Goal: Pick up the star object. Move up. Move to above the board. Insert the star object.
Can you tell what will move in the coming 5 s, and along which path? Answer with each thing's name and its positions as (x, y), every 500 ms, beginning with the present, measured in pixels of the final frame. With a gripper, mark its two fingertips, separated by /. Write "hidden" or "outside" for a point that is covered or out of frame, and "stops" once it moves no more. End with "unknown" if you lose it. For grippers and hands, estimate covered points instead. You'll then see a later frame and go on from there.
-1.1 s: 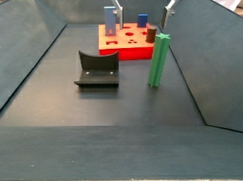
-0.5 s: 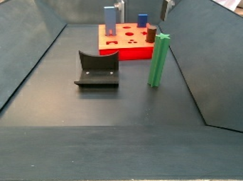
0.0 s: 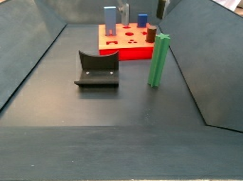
green star-shaped peg: (159, 61) (159, 61) (159, 61) (160, 60) (162, 60) (164, 58) (166, 51) (168, 45) (172, 34) (179, 17) (183, 3)
gripper: (128, 25)/(157, 19) (138, 39)/(162, 31) (154, 50)/(174, 41) (154, 51)/(174, 42) (159, 55)/(167, 51) (160, 55)/(168, 51) (160, 54)/(169, 50) (162, 45)/(171, 41) (167, 31)/(176, 27) (177, 5)/(186, 2) outside

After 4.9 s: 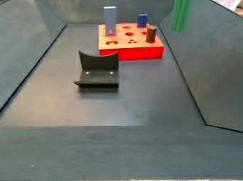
green star-shaped peg: (184, 3) (180, 1) hidden hidden hidden (144, 0) (148, 1) (147, 7) (146, 9) (146, 12) (146, 17)
gripper: outside outside outside outside outside outside outside outside outside (143, 3)/(151, 5) (143, 7)/(151, 9)

